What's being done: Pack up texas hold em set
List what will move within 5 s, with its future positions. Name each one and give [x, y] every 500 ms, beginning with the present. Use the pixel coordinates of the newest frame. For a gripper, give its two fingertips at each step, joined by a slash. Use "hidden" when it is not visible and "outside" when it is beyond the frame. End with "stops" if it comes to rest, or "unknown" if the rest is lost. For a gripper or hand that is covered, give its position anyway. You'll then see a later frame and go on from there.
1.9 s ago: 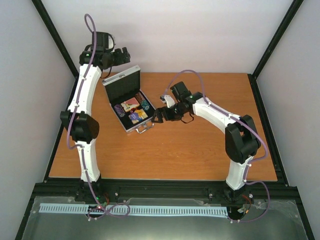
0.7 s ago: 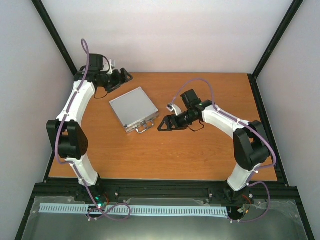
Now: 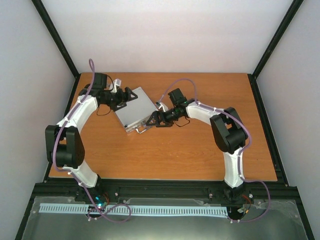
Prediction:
robot's left gripper: [126, 105]/[137, 97] [128, 110]/[139, 102] stops
robot's right gripper: [146, 125]/[156, 127] [140, 128]/[150, 130] [137, 130]/[147, 132] [136, 128]/[145, 132] [135, 126]/[145, 130] [136, 124]/[147, 128] [138, 120]/[150, 120] [138, 124]/[149, 121] [137, 127]/[148, 125] [137, 128]/[148, 126] [135, 128]/[146, 129]

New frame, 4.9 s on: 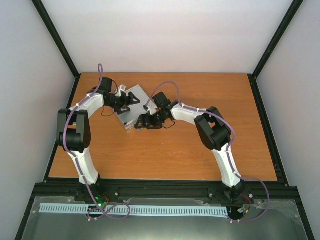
robot's right gripper: [135, 128]/[147, 129] [137, 124]/[147, 128] [137, 122]/[147, 127] [136, 111]/[145, 117] [137, 111]/[145, 116] [148, 116]/[148, 116] [145, 125]/[145, 125] [143, 123]/[143, 123] [142, 121]/[142, 121] [142, 120]/[142, 120] [143, 116]/[144, 116]

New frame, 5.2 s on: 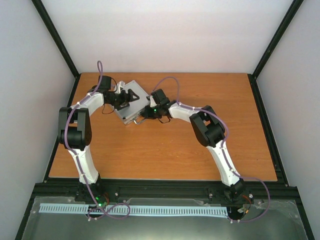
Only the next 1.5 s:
robot's left gripper: [129, 106]/[139, 99] [128, 104]/[139, 96] [119, 88]/[133, 82] [107, 84]/[124, 80]
robot's right gripper: [143, 116]/[144, 116] [148, 111]/[154, 110] [156, 104]/[173, 100] [167, 107]/[185, 102]

